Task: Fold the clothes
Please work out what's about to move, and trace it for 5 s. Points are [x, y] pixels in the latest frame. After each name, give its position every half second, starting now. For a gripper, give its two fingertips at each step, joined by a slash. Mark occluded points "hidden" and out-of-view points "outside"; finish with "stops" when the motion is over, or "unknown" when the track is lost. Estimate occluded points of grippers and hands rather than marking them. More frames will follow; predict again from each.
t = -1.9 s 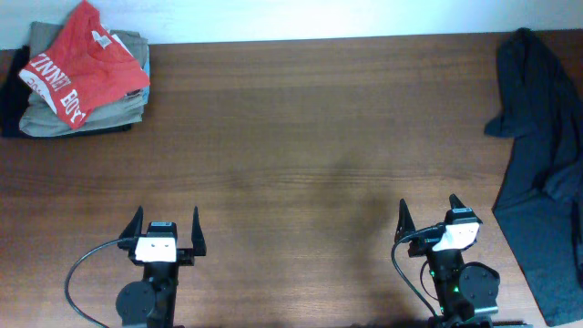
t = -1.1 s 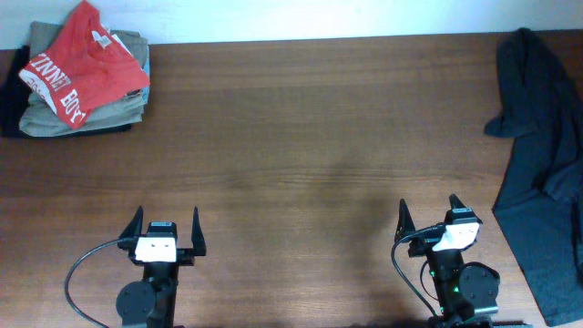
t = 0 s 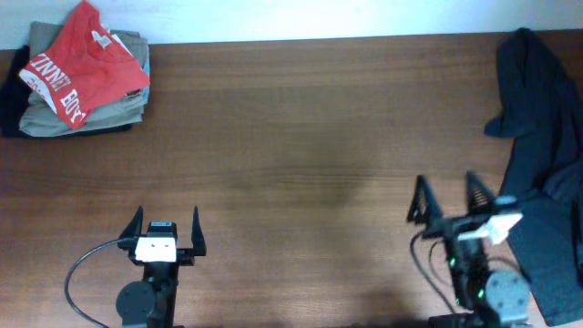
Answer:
dark green Nike T-shirt: [549, 173] [549, 173] [549, 173] [549, 173] [549, 173] [549, 173] [549, 173] [549, 172] [514, 155] [362, 178] [356, 178]
robot's right gripper: [421, 175]/[467, 172] [502, 125]/[553, 145] [536, 166]/[571, 198] [552, 184]/[578, 213] [553, 187]/[570, 206] [556, 187]/[570, 203] [558, 194]/[562, 198] outside [410, 70]/[410, 70] [212, 152]/[224, 146] [329, 92]/[366, 103]

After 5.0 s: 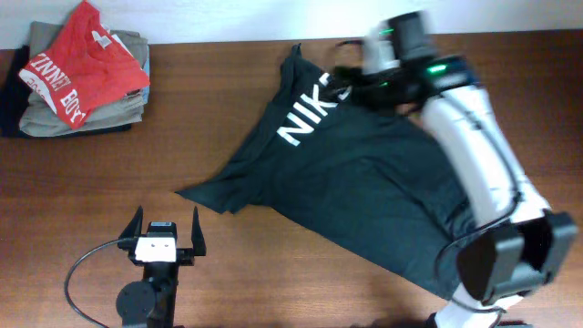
dark green Nike T-shirt: [356, 178] [356, 178] [356, 178] [356, 178] [356, 178] [356, 178] [356, 178] [356, 178] [356, 178] [353, 174] [348, 168]
robot's left gripper: [142, 208]/[193, 209] [142, 208]/[193, 209] [165, 204]/[213, 213] [167, 172]/[213, 181] [180, 217]/[217, 198] [186, 208]/[213, 193] [204, 195]/[207, 194] stops
robot's right gripper: [329, 92]/[366, 103] [455, 133]/[481, 163] [444, 205]/[471, 241] [445, 218]/[474, 257] [447, 217]/[477, 256] [446, 211]/[476, 250] [446, 228]/[472, 270] [439, 253]/[457, 297] [440, 260]/[459, 302] [439, 249]/[460, 290] [444, 227]/[460, 250]

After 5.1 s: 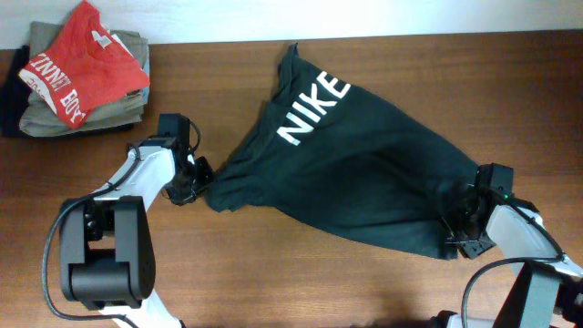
dark green Nike T-shirt: [348, 168] [335, 189] [322, 211] [317, 218] [324, 201] [332, 185] [336, 175] stops
robot's left gripper: [207, 194]/[207, 194] [209, 196]/[209, 196] [153, 163]/[153, 163] outside [142, 21]/[142, 21] [172, 78]/[210, 63] [199, 73]/[239, 60] [250, 102]/[280, 89] [261, 100]/[265, 98] [252, 98]/[252, 98] [252, 100]/[252, 100]
robot's right gripper: [448, 232]/[458, 247] [451, 241]/[451, 242] [509, 186]/[509, 186] outside [528, 44]/[528, 45] [453, 63]/[487, 90] [457, 63]/[496, 89] [449, 78]/[487, 100] [445, 81]/[483, 103] [447, 72]/[484, 91] [430, 100]/[452, 111]

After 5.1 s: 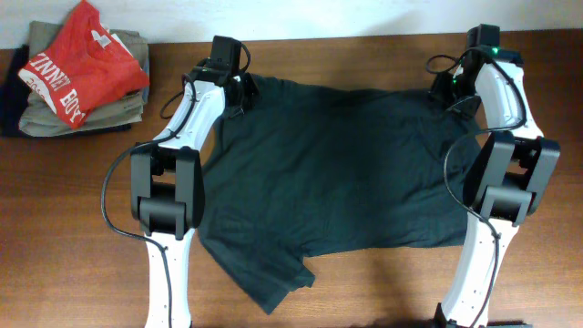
dark green Nike T-shirt: [336, 175] [336, 175] [336, 175] [336, 175] [335, 178] [334, 187] [334, 188] [333, 187] [332, 186] [329, 186] [325, 185]
robot's left gripper: [252, 100]/[252, 100] [251, 101]/[251, 101] [251, 101]/[251, 101] [251, 100]/[251, 100] [235, 96]/[235, 96] [227, 140]/[227, 140] [231, 178]/[231, 178] [193, 180]/[227, 172] [253, 134]/[254, 134] [244, 139]/[244, 139] [212, 138]/[212, 138]
robot's right gripper: [429, 101]/[451, 112] [430, 110]/[443, 117] [443, 113]/[448, 115] [454, 98]/[454, 98] [501, 97]/[501, 97] [499, 109]/[499, 109] [506, 124]/[506, 125] [493, 129]/[530, 154] [468, 104]/[492, 119] [449, 117]/[462, 124] [446, 123]/[456, 128]

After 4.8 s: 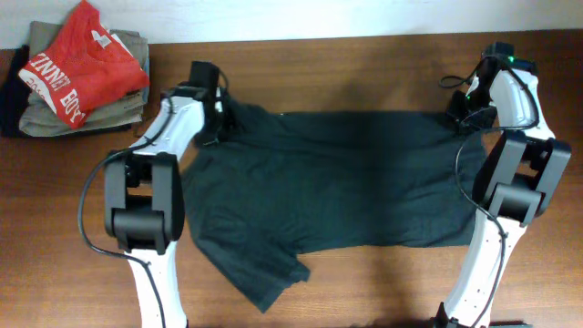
dark green Nike T-shirt: [328, 186] [319, 183] [310, 180] stops
robot's left gripper: [228, 137]/[228, 137] [197, 135]/[202, 132] [161, 103]/[187, 94] [123, 81]/[171, 62] [151, 183]/[202, 165] [202, 276]/[246, 256] [217, 304]/[255, 284] [240, 298]/[240, 298] stops
robot's right gripper: [448, 126]/[458, 130] [433, 107]/[447, 113] [462, 55]/[500, 76] [470, 33]/[509, 59] [470, 96]/[516, 122] [475, 117]/[515, 147] [475, 115]/[516, 144] [492, 132]/[531, 167] [460, 186]/[494, 220] [449, 213]/[479, 247] [457, 211]/[476, 233]

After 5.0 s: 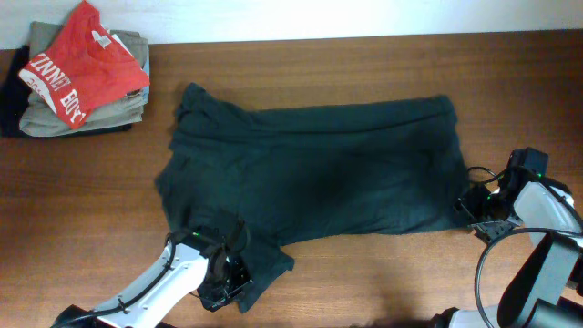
dark green Nike T-shirt: [306, 179] [306, 178] [305, 178] [306, 170] [308, 158] [310, 146] stops
robot's left gripper: [241, 298]/[241, 298] [241, 298]/[241, 298] [233, 302]/[233, 302] [214, 235]/[214, 235] [181, 145]/[181, 145] [166, 135]/[167, 134] [166, 142]/[179, 133] [217, 146]/[220, 145] [230, 150]/[230, 150] [217, 132]/[217, 132] [214, 153]/[214, 153]
robot's right gripper: [457, 211]/[476, 233] [464, 224]/[471, 231] [469, 229]/[469, 229] [479, 186]/[479, 187] [473, 145]/[473, 145] [465, 133]/[465, 133] [439, 111]/[468, 136] [426, 115]/[445, 125] [372, 141]/[379, 145] [372, 132]/[377, 134] [352, 146]/[362, 148]

